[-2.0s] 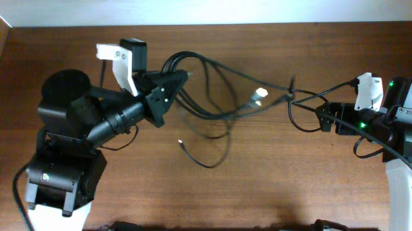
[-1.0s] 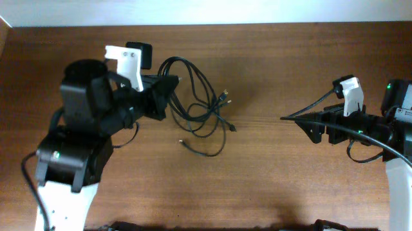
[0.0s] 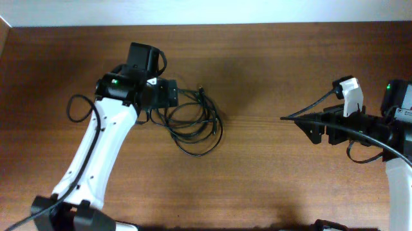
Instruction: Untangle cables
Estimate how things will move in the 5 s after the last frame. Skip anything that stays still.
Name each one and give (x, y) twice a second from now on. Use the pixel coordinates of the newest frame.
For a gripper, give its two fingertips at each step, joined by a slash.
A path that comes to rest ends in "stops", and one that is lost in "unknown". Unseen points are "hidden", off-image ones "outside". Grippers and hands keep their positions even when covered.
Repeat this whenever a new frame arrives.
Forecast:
black cable with gold plugs: (189, 117) (189, 117) (189, 114) (205, 93) (205, 116) (219, 128) (224, 134) (242, 128) (338, 112) (391, 125) (398, 157)
long black cable: (193, 123) (193, 123) (194, 124) (209, 126) (207, 133) (207, 139) (206, 148) (205, 154) stops
short black USB cable: (194, 122) (194, 122) (195, 123) (209, 124) (207, 131) (208, 137) (207, 145) (207, 150) stops
robot's left gripper: (139, 99)/(173, 96) (135, 100)/(163, 93) (159, 96)/(159, 96) (187, 57)/(187, 57) (188, 69)/(188, 69) (210, 84)/(210, 84) (221, 95)/(221, 95) (209, 88)/(211, 92) (199, 75)/(224, 100) stops
robot's right gripper: (296, 119)/(322, 111) (297, 121)/(323, 114) (297, 122)/(322, 116) (294, 123)/(319, 108) (290, 131)/(309, 108) (260, 157)/(268, 120) (223, 166)/(220, 139) (245, 121)/(245, 121) (340, 89)/(340, 89) outside outside

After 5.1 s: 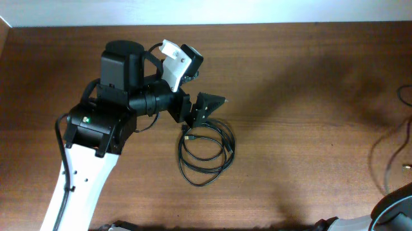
long black cable: (206, 153) (206, 153) (206, 153) (206, 153) (206, 153) (206, 153) (206, 153) (205, 150) (206, 127) (229, 82) (256, 76)
short black USB cable: (207, 150) (207, 150) (207, 150) (207, 150) (207, 150) (207, 150) (207, 150) (205, 149) (198, 145) (202, 132) (214, 130)
robot's left gripper: (199, 75)/(224, 100) (199, 75)/(224, 100) (188, 78)/(216, 100) (116, 91)/(153, 97) (92, 94)/(131, 96) (84, 96)/(124, 95) stops
robot's right gripper: outside (360, 93)/(375, 106) (257, 120)/(275, 116) (217, 140)/(235, 128) (193, 172)/(209, 156) (184, 176)/(194, 163) (187, 175)/(195, 163) (196, 170)/(196, 170) (200, 79)/(200, 79) (249, 6)/(249, 6) (267, 30)/(267, 30)

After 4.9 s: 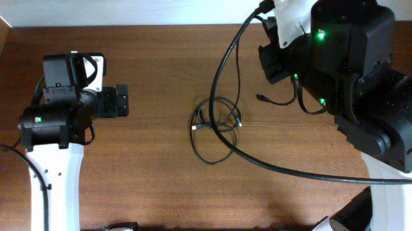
long black cable: (254, 76) (261, 80) (259, 83) (255, 83) (240, 94) (222, 108) (207, 117) (206, 106) (263, 99) (320, 93) (366, 88)
short black USB cable: (214, 130) (214, 130) (214, 130) (214, 131) (211, 131) (208, 131) stops
robot's left gripper: (83, 96)/(124, 96) (175, 89)/(192, 109) (222, 64)/(229, 91) (239, 81)/(239, 81) (206, 62)/(206, 62) (196, 50)/(196, 50) (208, 58)/(208, 58) (203, 34)/(199, 84) (191, 28)/(189, 77) stops
robot's right gripper: (266, 24)/(266, 24) (264, 35)/(264, 35) (256, 53)/(256, 53) (265, 48)/(265, 48) (310, 48)/(311, 47) (219, 110)/(233, 66) (204, 87)/(207, 71) (221, 62)/(221, 62) (348, 16)/(348, 16) (387, 32)/(387, 32) outside

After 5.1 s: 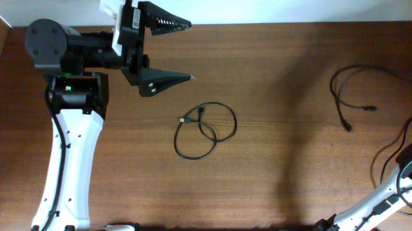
long black cable: (366, 89) (370, 92) (370, 92) (370, 92) (370, 92) (370, 92) (370, 92) (372, 92) (375, 94) stops
short black USB cable: (205, 130) (205, 130) (205, 130) (205, 130) (205, 130) (206, 128) (206, 125) (240, 110) (326, 74) stops
robot's left gripper: (191, 28)/(189, 77) (191, 28)/(189, 77) (188, 26)/(187, 75) (108, 45)/(137, 52) (94, 55)/(128, 66) stops
robot's right gripper: outside (394, 53)/outside (257, 64)/(287, 55) (228, 86)/(258, 71) (203, 134)/(226, 116) (207, 144)/(223, 131) (212, 138)/(215, 135) (243, 100)/(243, 99) (354, 84)/(357, 85) (365, 54)/(392, 60) (350, 71)/(382, 86)

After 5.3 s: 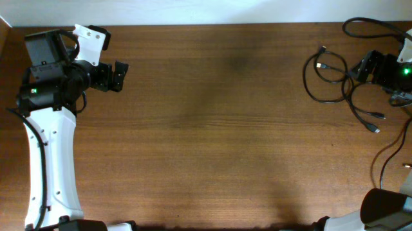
robot's left gripper: (94, 56)/(128, 67) (98, 57)/(133, 69) (130, 99)/(165, 119) (119, 132)/(154, 137) (110, 142)/(144, 139) stops
robot's right gripper: (350, 71)/(382, 86) (350, 71)/(382, 86) (350, 71)/(382, 86) (350, 71)/(381, 86) (350, 71)/(381, 86) (350, 71)/(381, 86) (357, 58)/(393, 69) (317, 102)/(355, 100) (304, 132)/(338, 132) (293, 140)/(327, 137) (293, 141)/(327, 137)

